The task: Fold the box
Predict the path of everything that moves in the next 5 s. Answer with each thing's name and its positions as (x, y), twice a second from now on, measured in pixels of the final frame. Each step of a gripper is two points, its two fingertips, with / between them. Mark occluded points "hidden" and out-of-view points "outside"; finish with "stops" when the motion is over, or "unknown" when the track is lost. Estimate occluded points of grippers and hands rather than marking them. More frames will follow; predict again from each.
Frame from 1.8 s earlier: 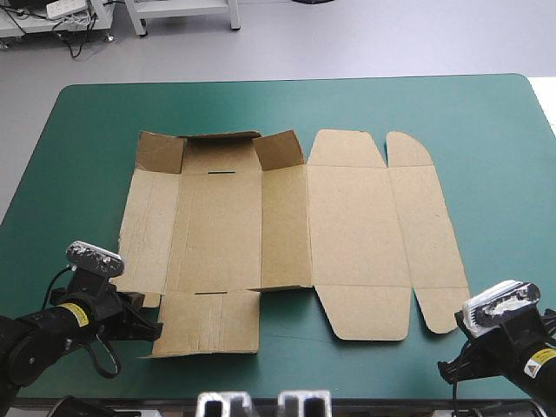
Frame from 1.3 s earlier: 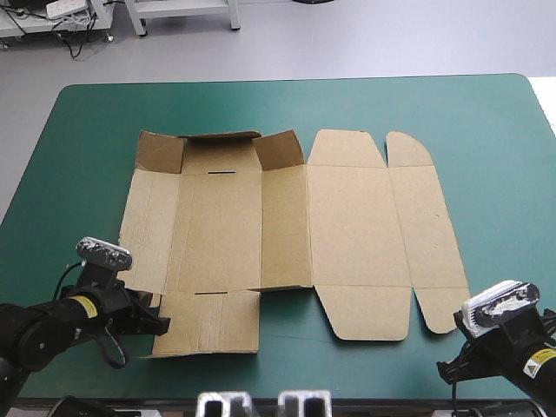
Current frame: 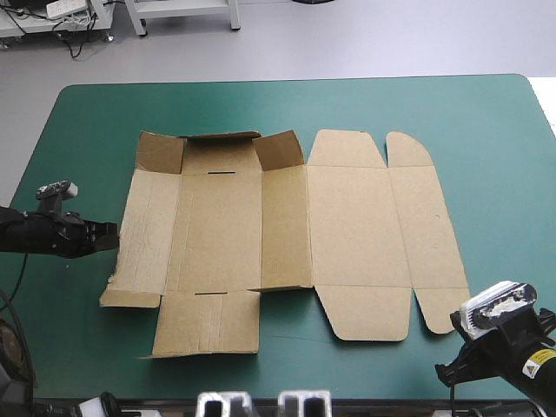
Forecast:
brown cardboard box: (288, 238) (288, 238) (289, 238) (295, 235) (304, 232) (304, 226) (293, 241) (281, 258) (270, 275) (261, 286) (253, 281)
left gripper: (118, 237)/(116, 246) (141, 241)/(129, 255) (160, 239)/(151, 249) (172, 230)/(167, 234) (181, 209)/(177, 214) (189, 156)/(185, 154) (204, 163)/(201, 158) (219, 175)/(218, 169) (232, 186)/(233, 178) (229, 183)/(230, 174) (218, 178)/(221, 168)
right gripper: (451, 317)/(455, 314) (449, 317)/(453, 314) (448, 317)/(453, 314) (447, 318)/(452, 314) (446, 319)/(450, 315) (446, 310)/(451, 307) (445, 262)/(449, 259) (443, 211)/(447, 207) (437, 166)/(442, 161) (405, 156)/(409, 152) (385, 139)/(389, 135)

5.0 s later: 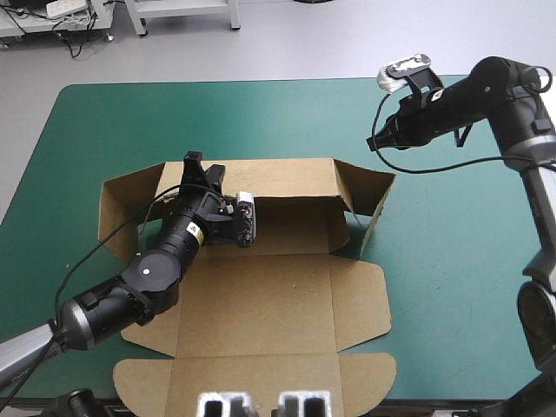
brown cardboard box: (252, 281) (251, 279) (248, 278) (245, 281) (243, 284) (244, 284) (248, 281) (252, 280) (252, 281) (267, 277) (286, 273)
left gripper: (217, 177)/(220, 168) (215, 175)/(218, 166) (214, 175)/(217, 165) (216, 178)/(219, 168) (219, 182)/(221, 173) (220, 180)/(223, 171) (225, 175)/(227, 167) (230, 174)/(232, 166) (230, 182)/(233, 172) (232, 203)/(235, 176) (244, 234)/(248, 188)
right gripper: (383, 137)/(387, 134) (357, 161)/(362, 157) (352, 200)/(356, 192) (345, 221)/(351, 208) (337, 237)/(346, 219) (326, 233)/(342, 211) (317, 225)/(342, 202) (316, 216)/(345, 200) (322, 208)/(345, 199) (333, 196)/(347, 191) (337, 182)/(348, 177)

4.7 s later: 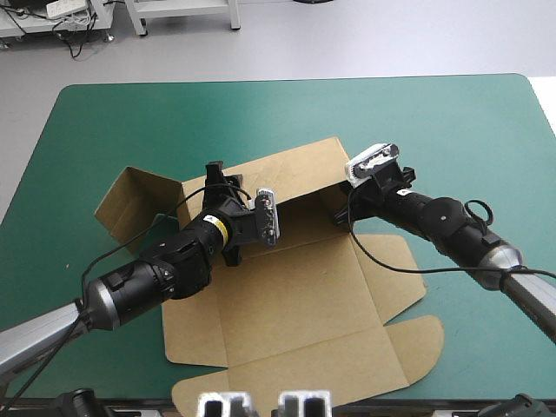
brown cardboard box: (280, 275) (291, 272) (296, 275) (313, 273) (326, 273) (330, 271) (330, 266) (328, 258) (325, 249) (326, 231) (328, 205)
left gripper: (235, 220)/(236, 176) (251, 246)/(255, 197) (227, 207)/(192, 157) (159, 189)/(116, 164) (132, 182)/(86, 166) (132, 183)/(86, 166) (132, 183)/(87, 167) (131, 182)/(88, 165) (131, 181)/(90, 164) (137, 172)/(107, 162) (148, 159)/(137, 159)
right gripper: (337, 189)/(349, 185) (336, 175)/(347, 171) (337, 181)/(347, 177) (383, 177)/(393, 173) (384, 169)/(394, 166) (367, 163)/(379, 161) (358, 159)/(371, 157) (358, 158)/(370, 157) (357, 157)/(370, 157) (371, 141)/(383, 141) (396, 112)/(408, 112)

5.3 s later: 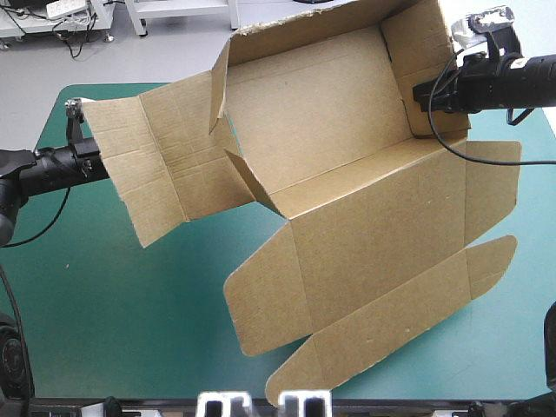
brown cardboard box: (330, 187) (331, 190) (332, 193) (333, 195) (316, 201) (300, 207) (300, 234) (300, 259) (298, 264) (299, 267) (300, 268)
left gripper: (156, 149)/(157, 156) (181, 146)/(181, 152) (205, 143)/(205, 148) (229, 139)/(229, 144) (225, 140)/(219, 144) (222, 141)/(209, 144) (216, 163)/(201, 167) (214, 182)/(199, 186) (219, 189)/(204, 191) (223, 196)/(209, 197) (227, 196)/(214, 196)
right gripper: (414, 93)/(426, 92) (398, 98)/(411, 97) (383, 103)/(396, 101) (368, 108)/(381, 106) (353, 114)/(366, 112) (338, 120)/(351, 118) (331, 143)/(344, 142) (334, 169)/(347, 168) (343, 182)/(357, 180) (345, 187)/(359, 183) (340, 191)/(357, 185)

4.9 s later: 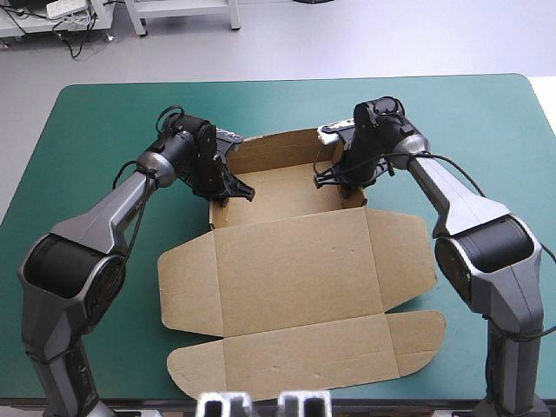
brown cardboard box: (301, 268) (298, 268) (298, 268) (298, 268) (298, 268) (312, 271) (403, 237) (453, 212) (463, 214) stops
left gripper: (224, 198)/(211, 199) (235, 188)/(222, 186) (204, 171)/(196, 170) (146, 199)/(150, 203) (123, 288)/(127, 292) (122, 288)/(126, 292) (121, 288)/(125, 291) (121, 284)/(126, 288) (122, 283)/(126, 287) stops
right gripper: (345, 191)/(359, 187) (324, 188)/(351, 177) (330, 169)/(356, 158) (340, 168)/(359, 157) (340, 177)/(362, 169) (347, 184)/(359, 178) (449, 159)/(461, 156) (519, 149)/(532, 149) (530, 147)/(552, 148) (532, 112)/(554, 114) (480, 100)/(497, 99)

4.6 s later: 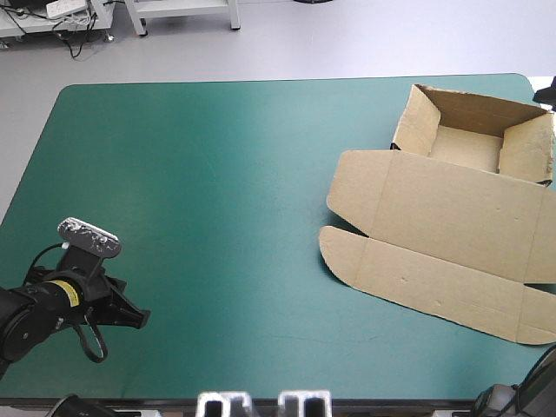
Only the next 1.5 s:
right gripper: (533, 98)/(554, 101) (460, 101)/(474, 98) (418, 152)/(426, 147) (425, 245)/(430, 241)

